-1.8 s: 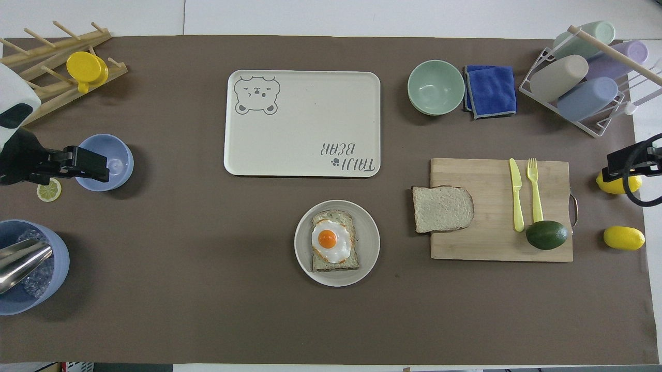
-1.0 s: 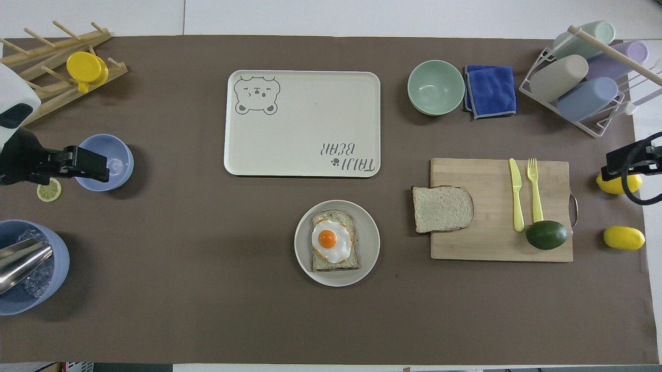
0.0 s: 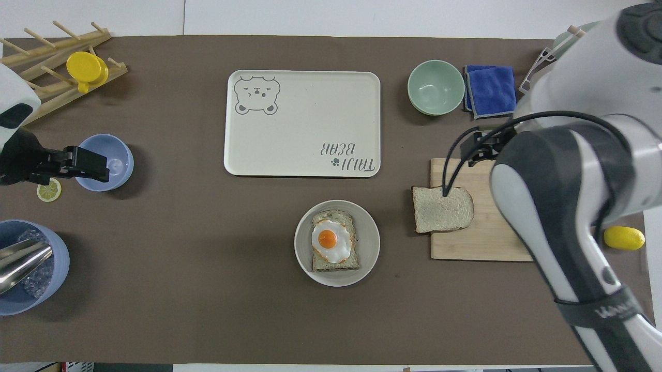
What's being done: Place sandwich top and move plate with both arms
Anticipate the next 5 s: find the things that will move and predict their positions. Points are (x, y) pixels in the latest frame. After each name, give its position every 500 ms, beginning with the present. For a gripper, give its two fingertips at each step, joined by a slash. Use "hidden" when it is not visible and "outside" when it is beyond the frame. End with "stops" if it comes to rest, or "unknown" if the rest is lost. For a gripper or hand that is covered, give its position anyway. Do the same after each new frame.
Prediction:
plain bread slice: (443, 209) (443, 209) (443, 209) (443, 209) (443, 209) (443, 208) (412, 205) (359, 218) (340, 228) stops
robot's right gripper: (483, 163)/(436, 164) (438, 190)/(399, 185) (438, 208)/(401, 205) (442, 218)/(407, 217) (445, 221)/(416, 222) (433, 224)/(422, 225) (414, 218)/(410, 219) (357, 231)/(354, 232) (328, 245)/(324, 245) (328, 250)/(322, 250) (365, 218)/(326, 217)

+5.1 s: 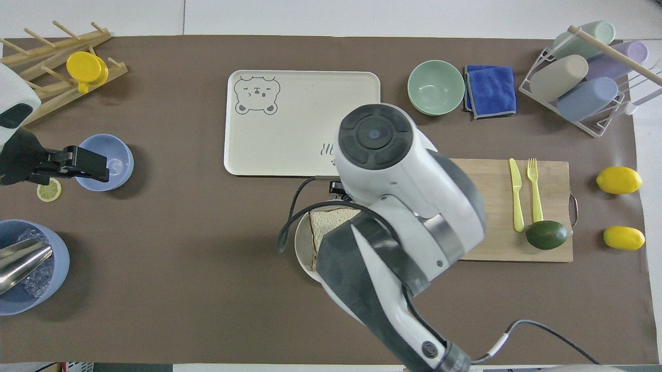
plain bread slice: (340, 233) (340, 233) (340, 233) (340, 233) (340, 233) (340, 233) (340, 233) (340, 233) (340, 233) (338, 231) (334, 221)
robot's left gripper: (102, 174)/(45, 177) (102, 174)/(45, 177) (120, 177)/(65, 180) (229, 200)/(182, 203) (270, 225)/(230, 225) (288, 235)/(251, 236) (298, 239)/(272, 240) (304, 240)/(283, 243) (301, 241)/(289, 243) (297, 242)/(295, 242) (295, 238)/(293, 238)
robot's right gripper: (395, 201)/(349, 198) (495, 188)/(441, 176) (618, 177)/(560, 172) (640, 178)/(581, 174) (651, 176)/(593, 172) (660, 175)/(601, 171) outside/(605, 166) stops

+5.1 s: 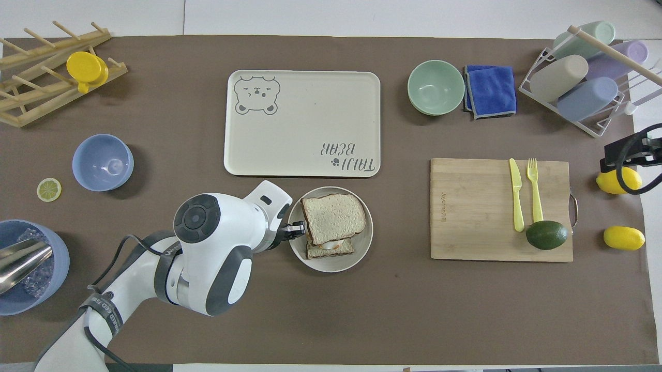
plain bread slice: (333, 218) (322, 171) (309, 124) (304, 109) stops
round white plate: (330, 229) (322, 184) (312, 138) (304, 121) stops
bread slice with fried egg: (328, 227) (321, 184) (311, 139) (303, 122) stops
robot's left gripper: (291, 232)/(289, 232) (278, 191)/(276, 191) (266, 136)/(265, 137) (260, 126)/(258, 127) (261, 128)/(260, 129) (263, 118)/(243, 124) (230, 102)/(195, 113) (185, 108)/(140, 115) (124, 138)/(70, 147) (118, 185)/(62, 192) (117, 181)/(61, 187)

